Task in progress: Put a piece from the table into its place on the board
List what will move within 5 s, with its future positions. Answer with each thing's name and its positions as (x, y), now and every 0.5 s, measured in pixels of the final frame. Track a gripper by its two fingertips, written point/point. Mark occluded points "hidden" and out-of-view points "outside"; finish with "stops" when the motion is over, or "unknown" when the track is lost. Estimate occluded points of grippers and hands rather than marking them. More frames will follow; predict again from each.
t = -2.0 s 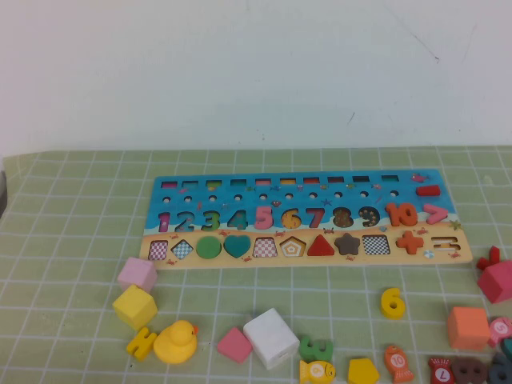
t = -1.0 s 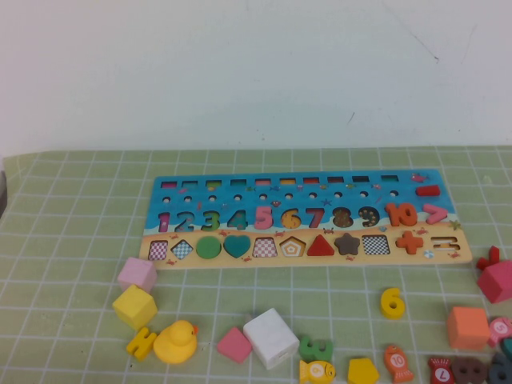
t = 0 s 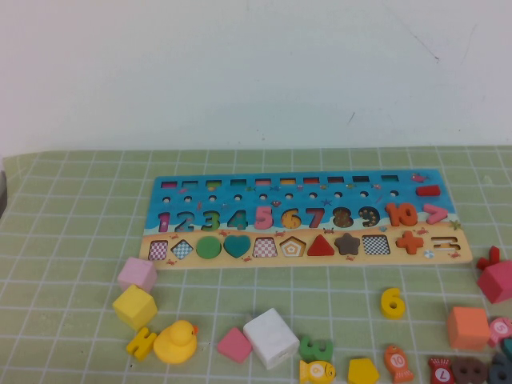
robot's right gripper: outside outside outside outside outside outside outside (471, 266)/(474, 266) (379, 272)/(408, 267) (370, 289)/(401, 284) (375, 303)/(403, 298)

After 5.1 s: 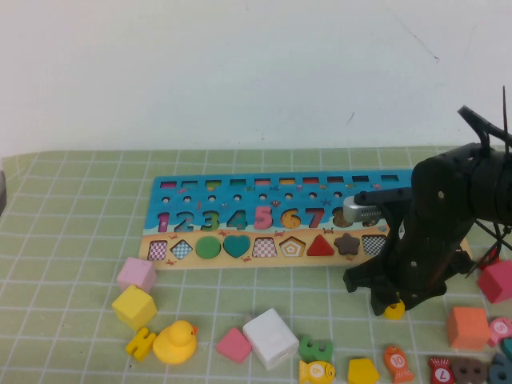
yellow number 6 piece: (393, 303) (368, 257) (304, 221) (292, 216) stops
robot's right gripper: (377, 305)/(402, 301) (355, 260)/(376, 256) (280, 203)/(298, 199) (283, 215)/(300, 209) (280, 217)/(297, 212) (282, 220)/(299, 215) (271, 197)/(294, 191) (311, 225)/(312, 224) (308, 204)/(308, 204) (320, 102)/(320, 102) (431, 119)/(431, 119)

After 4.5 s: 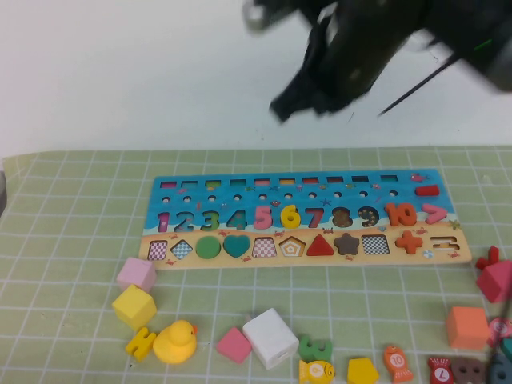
robot's right gripper: (320, 102)/(320, 102) (431, 119)/(431, 119) outside outside outside outside outside outside outside outside outside

